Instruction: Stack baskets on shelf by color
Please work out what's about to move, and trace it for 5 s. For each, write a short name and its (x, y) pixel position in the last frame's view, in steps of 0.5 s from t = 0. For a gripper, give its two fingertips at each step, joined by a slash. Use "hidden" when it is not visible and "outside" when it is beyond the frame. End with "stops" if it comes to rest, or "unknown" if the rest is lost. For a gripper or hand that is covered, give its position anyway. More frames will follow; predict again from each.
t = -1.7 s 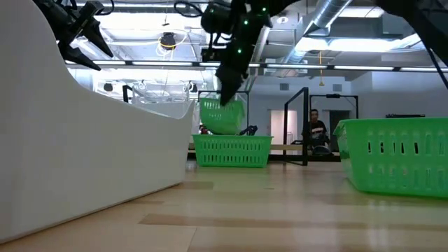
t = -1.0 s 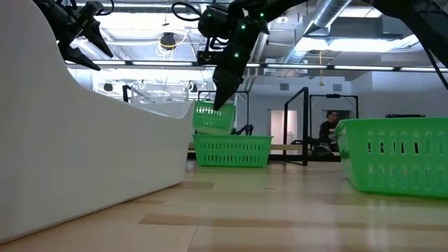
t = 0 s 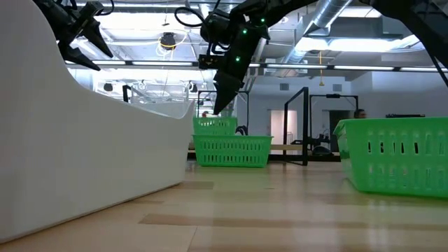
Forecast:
green plastic basket: (232, 150) (232, 150) (232, 150) (235, 151) (246, 151) (245, 151) (232, 150) (226, 150) (230, 149) (243, 130) (236, 58)
robot's right gripper: (215, 114)/(216, 113) (226, 80)/(228, 83) (256, 102)/(250, 106) (275, 134)/(269, 135) (252, 84)/(244, 95) (291, 116)/(278, 120) (305, 147)/(291, 146) (271, 134)/(258, 130) (269, 149)/(256, 144) (279, 129)/(278, 129) (238, 33)/(238, 33)

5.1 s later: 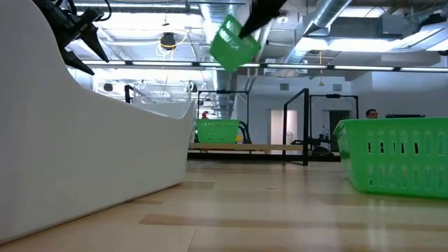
green plastic basket: (234, 43) (228, 97) (223, 104) (225, 104) (223, 115) (220, 125) (216, 129) (211, 129) stops
robot's right gripper: (239, 38)/(239, 38) (229, 93)/(229, 93) (225, 102)/(225, 102) (227, 103)/(227, 102) (225, 103)/(226, 101) (247, 101)/(248, 100) (245, 128)/(245, 127) (237, 125)/(237, 123) (289, 48)/(291, 59) outside (416, 50)/(389, 75)

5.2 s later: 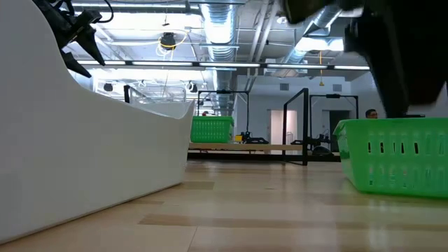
green plastic basket: (405, 156) (402, 157) (312, 75) (245, 43) (223, 81) (219, 98) (217, 98) (212, 121) (211, 126) stops
robot's right gripper: (426, 113)/(399, 118) (431, 153)/(423, 150) (377, 31)/(376, 32) (235, 22)/(235, 22) (214, 77)/(214, 77) (213, 93)/(214, 93) (210, 92)/(211, 92) (210, 93)/(213, 93) (212, 52)/(213, 62) (176, 79)/(164, 80) (175, 122)/(163, 121)

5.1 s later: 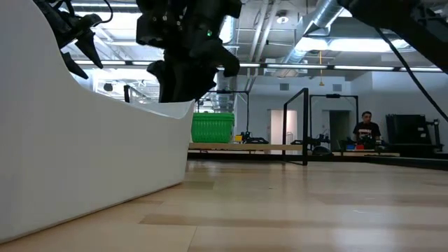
white plastic basket: hidden hidden hidden (140, 41) (225, 56) (248, 80) (262, 101) (265, 118) (267, 124) stops
robot's right gripper: (175, 119)/(163, 118) (142, 112)/(132, 109) (149, 132)/(147, 131) (160, 24)/(160, 24) (228, 49)/(228, 49) (256, 75)/(256, 75) (265, 94)/(265, 94) (269, 113)/(269, 113) (271, 118)/(271, 118) (268, 117)/(267, 117) (253, 80)/(253, 82)

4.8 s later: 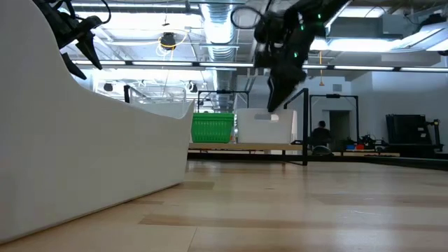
white plastic basket: (77, 130) (77, 130) (77, 130) (91, 117) (159, 55) (216, 27) (248, 52) (258, 77) (265, 96) (266, 106) (267, 116)
robot's right gripper: (268, 112)/(267, 112) (221, 21)/(222, 33) (166, 47)/(168, 63) (133, 104)/(139, 117) (166, 141)/(166, 141) (220, 30)/(220, 30) (253, 74)/(253, 74) (260, 95)/(260, 95) (259, 104)/(259, 104) (258, 109)/(257, 109) (256, 108)/(255, 109)

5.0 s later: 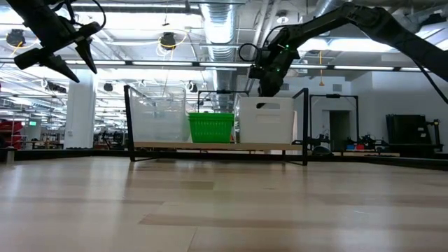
white plastic basket: hidden hidden hidden hidden hidden hidden hidden (201, 137) (201, 137) (203, 135) (219, 90)
robot's left gripper: (82, 81)/(98, 74) (93, 77)/(105, 66) (87, 39)/(93, 16) (12, 64)/(17, 46) outside outside (203, 101)/(203, 101) outside outside outside (76, 2)/outside
robot's right gripper: (256, 108)/(255, 109) (249, 75)/(250, 80) (239, 26)/(238, 35) (246, 7)/(243, 20) (245, 2)/(242, 16) (246, 1)/(243, 15) outside/(251, 13) outside/(243, 9) (183, 45)/(173, 57) (184, 134)/(172, 135) (199, 150)/(199, 150)

